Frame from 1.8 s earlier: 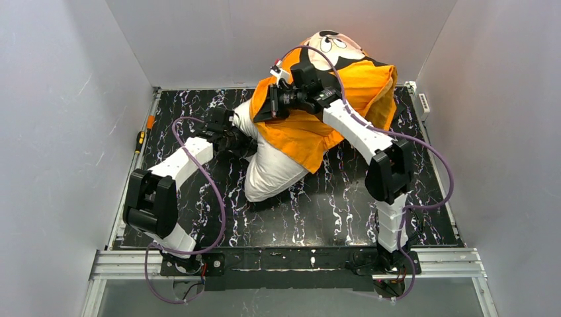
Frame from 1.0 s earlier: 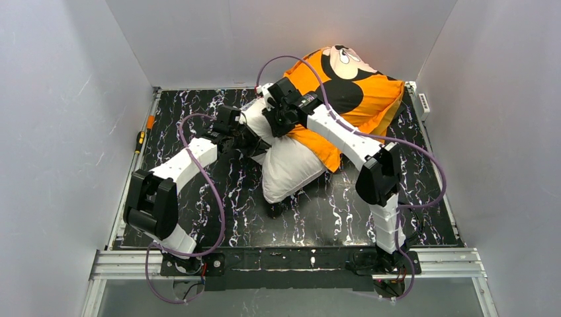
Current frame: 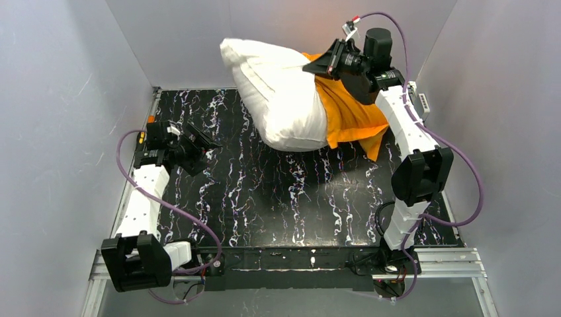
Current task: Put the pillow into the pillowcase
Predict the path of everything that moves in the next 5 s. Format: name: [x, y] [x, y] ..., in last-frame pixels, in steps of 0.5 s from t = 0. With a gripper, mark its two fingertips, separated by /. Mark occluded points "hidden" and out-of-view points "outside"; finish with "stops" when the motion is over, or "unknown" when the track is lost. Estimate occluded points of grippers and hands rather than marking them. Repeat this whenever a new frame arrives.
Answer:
white pillow: [293, 96] [278, 84] [280, 75] [283, 70] [284, 67] [285, 68] [285, 72] [289, 78] [294, 85] [291, 108] [292, 141]
orange pillowcase: [351, 107] [343, 129] [352, 123] [359, 111] [358, 108] [359, 108] [358, 111] [320, 124] [270, 139] [220, 149] [212, 156]
robot's left gripper: [209, 161]/[220, 146] [223, 147]/[228, 131] [268, 147]/[274, 132] [282, 145]/[287, 128] [296, 133]/[299, 117] [315, 133]/[317, 120] [315, 129]/[315, 129] [274, 123]/[274, 123] [229, 103]/[229, 103] [222, 83]/[222, 83] [267, 102]/[267, 102]
robot's right gripper: [303, 67]/[303, 67] [310, 26]/[310, 26] [313, 30]/[313, 30] [316, 20]/[316, 20] [315, 17]/[315, 17] [316, 13]/[316, 13] [313, 21]/[313, 21] [335, 33]/[335, 33] [336, 58]/[336, 58] [331, 126]/[331, 126] [324, 161]/[324, 161]

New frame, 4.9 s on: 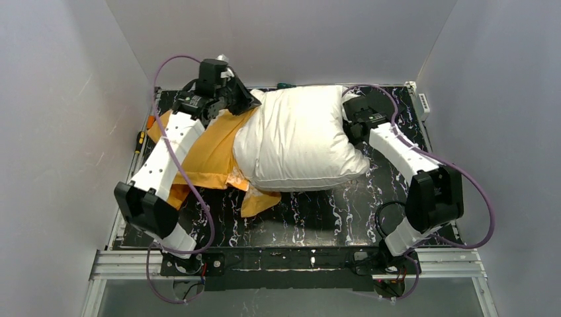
white pillow: [290, 140] [303, 145] [296, 141] [288, 142] [290, 149] [292, 148] [296, 150] [301, 151] [304, 152] [300, 150] [297, 154]
orange pillowcase: [210, 158] [224, 142] [216, 148] [208, 154] [208, 158] [207, 156] [208, 152] [208, 149] [211, 147] [211, 151] [208, 156]
robot's left gripper: [261, 102]/[261, 102] [302, 103]/[302, 103] [259, 120]/[259, 120] [261, 107]/[261, 106] [233, 125]/[254, 120] [229, 141]/[243, 138] [235, 148]/[235, 148] [250, 143]/[250, 143] [270, 150]/[271, 149] [241, 123]/[257, 120] [235, 98]/[251, 93]
robot's right gripper: [324, 159]/[324, 159] [326, 163]/[326, 163] [336, 166]/[336, 166] [341, 159]/[354, 158] [362, 122]/[387, 119] [316, 114]/[332, 110] [258, 157]/[263, 153] [246, 157]/[248, 156] [257, 144]/[259, 146] [273, 95]/[281, 97] [266, 115]/[269, 115]

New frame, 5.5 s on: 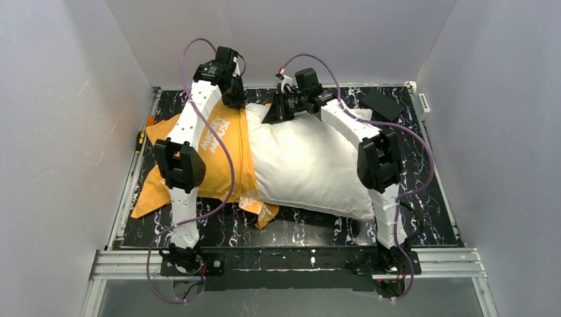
white pillow: [296, 161] [299, 164] [302, 168] [305, 171] [307, 174] [309, 177] [315, 175] [314, 175] [314, 176] [315, 179] [318, 181]
orange pillowcase: [204, 160] [214, 152] [227, 140] [234, 137] [238, 138] [242, 138] stops
robot's left gripper: [243, 106]/[244, 106] [262, 94]/[262, 94] [308, 95]/[308, 95] [315, 99]/[315, 99] [293, 101]/[293, 101] [288, 107]/[300, 98] [255, 121]/[277, 120] [266, 121]/[287, 123] [281, 114]/[281, 114] [291, 117]/[291, 117] [287, 116]/[287, 116]
robot's right gripper: [262, 124]/[263, 124] [263, 123]/[263, 124] [273, 118]/[273, 118] [275, 118]/[275, 118] [283, 113]/[289, 122] [306, 113]/[322, 120] [315, 126]/[333, 131] [300, 129]/[315, 128] [288, 139]/[299, 141] [287, 130]/[293, 139] [291, 111]/[291, 122]

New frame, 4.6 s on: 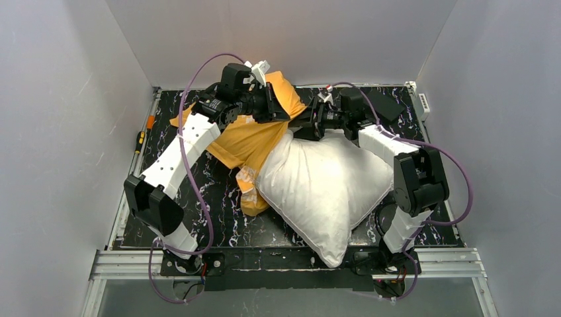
white pillow: [316, 180] [319, 181] [321, 183] [323, 186] [325, 190] [324, 188] [309, 186] [259, 172] stops
orange pillowcase: [245, 132] [243, 137] [245, 139] [255, 136] [272, 130] [271, 128] [271, 122] [275, 102] [281, 102] stops
robot's left gripper: [290, 117]/[290, 117] [287, 114]/[287, 114] [271, 123]/[285, 117] [247, 151]/[262, 146] [238, 140]/[255, 135] [234, 170]/[251, 158] [258, 145]/[263, 137] [213, 126]/[231, 114] [254, 148]/[279, 145] [272, 160]/[297, 168] [276, 161]/[276, 161]
robot's right gripper: [288, 124]/[292, 135] [292, 106]/[291, 118] [290, 110]/[290, 111] [302, 122]/[302, 122] [327, 139]/[334, 142] [340, 135]/[359, 145] [316, 141]/[327, 153] [296, 131]/[308, 144] [328, 147]/[344, 157] [318, 155]/[319, 156] [325, 155]/[325, 155]

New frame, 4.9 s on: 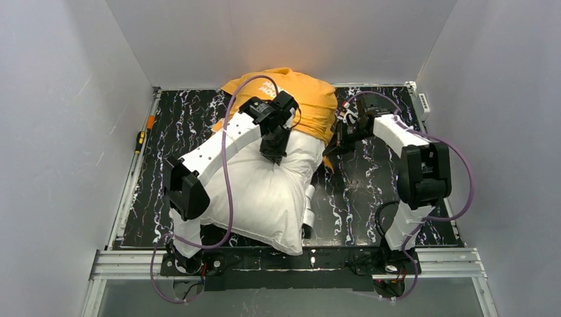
white pillow: [259, 174] [251, 164] [250, 161] [251, 156] [255, 152] [259, 151] [261, 150] [262, 147] [265, 147] [268, 146] [271, 146]
orange pillowcase: [283, 104] [286, 99] [286, 98] [313, 113] [331, 128] [331, 132] [330, 131] [327, 129] [333, 131] [339, 133] [341, 133]
robot's left gripper: [278, 162]/[278, 162] [261, 149]/[261, 149] [264, 146]/[264, 146] [268, 145]/[268, 145] [263, 136]/[270, 130] [217, 157]/[240, 146] [234, 181]/[235, 181] [243, 175]/[243, 175] [264, 157]/[264, 157] [261, 169]/[261, 169] [263, 173]/[263, 173]
robot's right gripper: [324, 155]/[324, 155] [318, 150]/[331, 158] [308, 157]/[308, 157] [303, 179]/[303, 179] [295, 170]/[315, 164] [298, 147]/[308, 144] [304, 148]/[305, 148] [287, 143]/[287, 143] [260, 142]/[260, 142] [280, 133]/[290, 134] [298, 104]/[317, 103]

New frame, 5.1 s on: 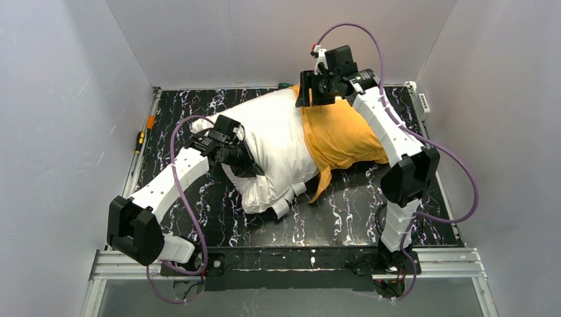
white pillow: [271, 146] [271, 146] [273, 147] [274, 153] [264, 174] [259, 185] [260, 186] [265, 187] [275, 185] [268, 191] [265, 193]
orange pillowcase: [340, 133] [339, 132] [337, 128] [310, 101] [302, 113] [306, 125] [308, 124] [305, 125] [307, 119] [310, 121] [299, 127]
robot's left gripper: [263, 174]/[263, 174] [263, 175]/[263, 175] [270, 170]/[270, 170] [285, 160]/[285, 160] [256, 167]/[272, 159] [211, 178]/[232, 164] [225, 184]/[225, 184] [239, 180]/[239, 180] [253, 165]/[253, 165] [241, 144]/[248, 138] [213, 170]/[233, 158]
robot's right gripper: [296, 104]/[312, 103] [299, 103]/[299, 103] [289, 110]/[289, 110] [270, 111]/[270, 111] [274, 128]/[274, 128] [252, 113]/[268, 105] [252, 125]/[257, 122] [255, 119]/[255, 119] [246, 136]/[246, 136] [252, 142]/[254, 143] [282, 139]/[306, 141]

